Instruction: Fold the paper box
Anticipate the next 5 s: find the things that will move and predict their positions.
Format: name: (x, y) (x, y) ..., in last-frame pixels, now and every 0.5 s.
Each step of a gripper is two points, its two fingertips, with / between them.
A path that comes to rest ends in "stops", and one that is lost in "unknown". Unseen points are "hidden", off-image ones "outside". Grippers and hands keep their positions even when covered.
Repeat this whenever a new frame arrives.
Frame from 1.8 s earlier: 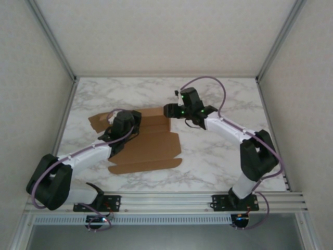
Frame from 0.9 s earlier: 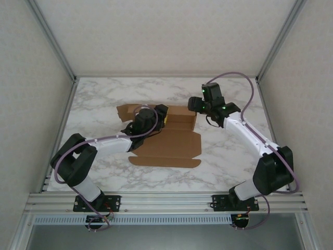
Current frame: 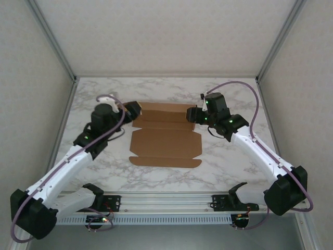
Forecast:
robot's left gripper: (129, 109)/(138, 104) (133, 111)/(142, 106) (134, 109)/(143, 105) (127, 105)/(137, 101) (134, 99)/(144, 96) (141, 105)/(149, 101) (146, 110)/(151, 106) (149, 107)/(150, 106) (139, 113)/(146, 108) (126, 119)/(130, 117) (128, 126)/(133, 123)
robot's right gripper: (189, 113)/(201, 114) (191, 110)/(203, 111) (190, 108)/(202, 110) (192, 106)/(204, 108) (193, 107)/(205, 111) (190, 110)/(201, 114) (188, 106)/(199, 110) stops

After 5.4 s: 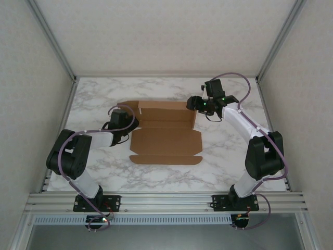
robot's left gripper: (129, 125)/(135, 120) (131, 121)/(137, 117) (137, 117)/(142, 113) (146, 119)/(151, 116) (149, 119)/(154, 116) (139, 112)/(146, 109) (126, 94)/(133, 91) (115, 104)/(121, 101) (126, 99)/(126, 99) (139, 111)/(139, 111) (142, 111)/(142, 111)

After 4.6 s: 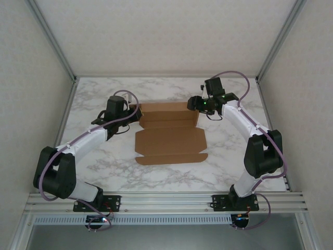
brown cardboard box: (169, 133) (169, 132) (167, 130) (167, 130) (167, 130) (166, 129) (166, 127) stops
robot's left gripper: (140, 111)/(140, 111) (142, 112)/(142, 112) (144, 110)/(144, 109) (144, 115)/(145, 114) (115, 85)/(115, 85) (121, 105)/(122, 104) (135, 106)/(138, 105) (139, 105)/(143, 105) (129, 94)/(134, 95) (110, 95)/(115, 94) (128, 99)/(133, 100)

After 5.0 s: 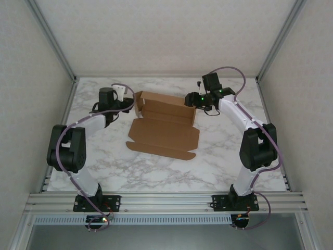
brown cardboard box: (164, 126) (163, 123) (163, 123) (163, 122) (161, 125) (163, 134) (169, 146) (171, 150) (172, 150) stops
robot's left gripper: (128, 99)/(132, 100) (137, 100)/(142, 102) (138, 99)/(144, 103) (141, 99)/(148, 103) (140, 100)/(141, 101) (142, 107)/(143, 108) (153, 116)/(154, 117) (158, 118)/(159, 119) (158, 120)/(161, 122) (161, 120)/(162, 121) (159, 120)/(164, 123)
robot's right gripper: (187, 103)/(197, 106) (187, 103)/(197, 106) (187, 103)/(197, 106) (186, 103)/(196, 106) (184, 104)/(194, 107) (186, 118)/(196, 122) (195, 124)/(211, 128) (180, 116)/(194, 117) (173, 119)/(183, 121) (172, 119)/(182, 121) (173, 118)/(185, 119)

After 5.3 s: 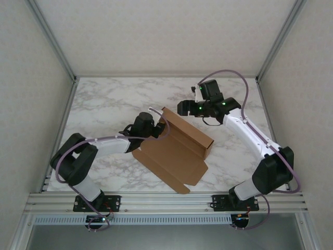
brown cardboard box: (174, 150) (174, 150) (178, 143) (182, 135) (183, 131) (184, 129) (183, 128) (165, 127) (163, 127) (164, 126) (165, 123)
robot's left gripper: (156, 118)/(163, 122) (147, 108)/(155, 111) (128, 106)/(137, 107) (105, 105)/(116, 103) (96, 106)/(108, 102) (101, 105)/(114, 103) (98, 106)/(111, 103) (98, 106)/(111, 103) (95, 108)/(109, 104) stops
robot's right gripper: (180, 110)/(193, 111) (194, 112)/(194, 112) (185, 125)/(185, 125) (194, 112)/(194, 112) (200, 119)/(202, 120) (195, 123)/(206, 126) (196, 126)/(203, 130) (176, 134)/(186, 144) (176, 110)/(191, 108) (175, 108)/(188, 104) (179, 109)/(186, 108)

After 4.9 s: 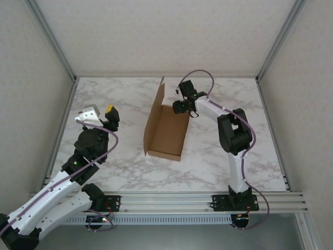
brown cardboard box: (165, 124) (164, 110) (169, 111) stops
robot's left gripper: (95, 108)/(109, 105) (96, 109)/(111, 105) (98, 109)/(112, 105) (99, 109)/(113, 105) (104, 106)/(123, 104) (112, 99)/(134, 99) (110, 100)/(129, 101) (106, 102)/(122, 99) (108, 98)/(119, 91) (115, 105)/(129, 104) (121, 97)/(135, 98)
robot's right gripper: (177, 109)/(185, 107) (193, 124)/(200, 125) (196, 131)/(202, 135) (193, 128)/(206, 136) (196, 113)/(210, 116) (197, 107)/(212, 104) (200, 100)/(213, 94) (215, 80)/(222, 79) (210, 88)/(215, 90) (210, 89)/(218, 88) (203, 95)/(213, 89)

